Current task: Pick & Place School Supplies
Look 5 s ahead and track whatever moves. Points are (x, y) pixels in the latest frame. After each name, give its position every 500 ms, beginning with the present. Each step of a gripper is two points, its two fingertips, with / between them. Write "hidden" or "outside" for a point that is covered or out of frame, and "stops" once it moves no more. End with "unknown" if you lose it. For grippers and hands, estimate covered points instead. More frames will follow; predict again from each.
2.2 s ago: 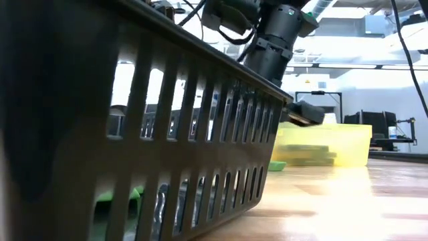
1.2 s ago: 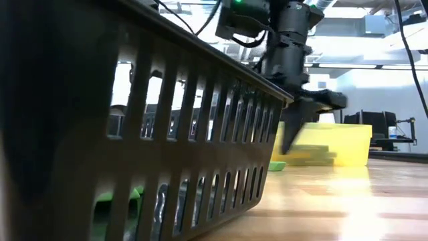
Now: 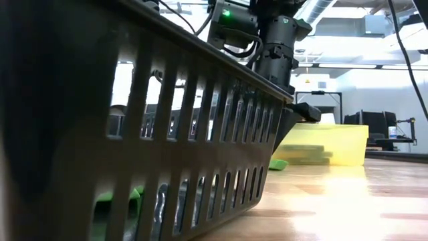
yellow translucent plastic bin: (317, 145) (317, 145) (315, 145) (304, 145) (296, 145) stops
green-handled tool: (273, 165) (267, 166) (267, 166) (267, 166) (267, 166) (267, 166) (269, 162) (271, 158) (274, 153) (273, 152) hidden
right gripper: (250, 161)/(266, 163) (280, 120)/(308, 129) (315, 134)/(332, 134) (299, 152)/(311, 151) (274, 124)/(288, 128) (261, 130)/(285, 137) (258, 140)/(279, 146) (257, 147)/(272, 152) (256, 154)/(265, 158) (254, 152)/(261, 156) (242, 144)/(249, 147)

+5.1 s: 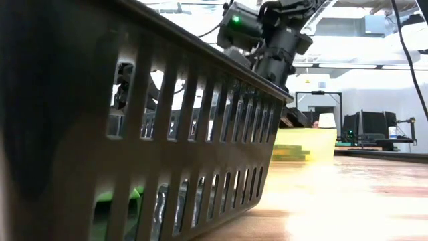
green-handled tool: hidden (231, 76) (207, 10) hidden (145, 92) (204, 173) stops
right gripper: (239, 142)/(246, 145) (221, 80)/(227, 85) (198, 9)/(202, 19) (127, 35)/(133, 46) (123, 66)/(136, 85) (117, 86)/(150, 121) (152, 100)/(180, 125) (187, 114)/(211, 128) (206, 128)/(227, 138) (215, 143)/(234, 151) (215, 148)/(234, 154)

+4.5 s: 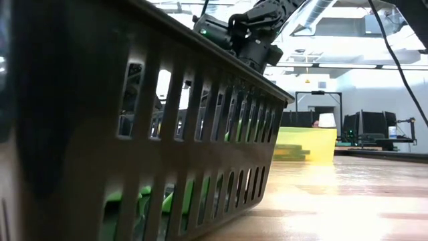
right gripper: (215, 143)/(234, 151) (215, 148)/(234, 154) (213, 149)/(231, 155) (203, 151)/(219, 156) (202, 151)/(215, 156) (197, 150)/(209, 155) (193, 121)/(203, 128) (189, 85)/(197, 93) (190, 60)/(196, 69) (195, 53)/(200, 60) (201, 46)/(204, 51)

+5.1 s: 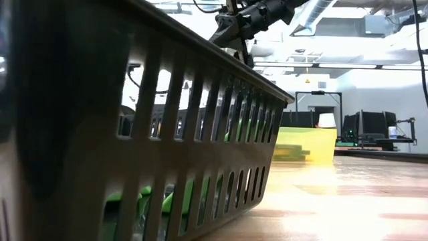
right gripper: (202, 44)/(205, 49) (206, 45)/(209, 49) (209, 45)/(212, 49) (213, 46)/(215, 50) (213, 46)/(216, 50) (218, 35)/(220, 39) (225, 16)/(226, 19) (225, 15)/(227, 18) (225, 15)/(227, 18) (229, 20)/(231, 23) (241, 9)/(243, 11)

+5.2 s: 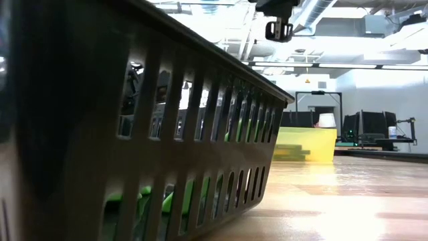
right gripper: (247, 0)/(249, 1) (242, 0)/(256, 15) (225, 13)/(232, 30) (224, 51)/(239, 63) (222, 103)/(247, 114) (209, 137)/(237, 147) (205, 151)/(232, 159) (205, 158)/(231, 165) (205, 158)/(230, 165) (207, 158)/(228, 164) (210, 157)/(225, 161)

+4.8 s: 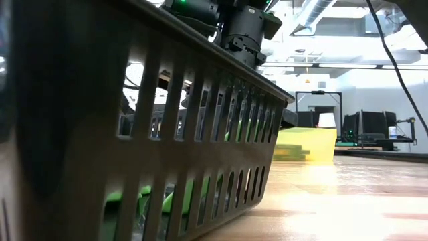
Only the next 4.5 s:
right gripper: (209, 157)/(226, 161) (211, 157)/(223, 161) (211, 159)/(221, 162) (207, 157)/(217, 159) (203, 133)/(213, 135) (214, 135)/(224, 136) (228, 143)/(238, 143) (229, 148)/(238, 148) (219, 151)/(230, 152) (211, 154)/(222, 155)

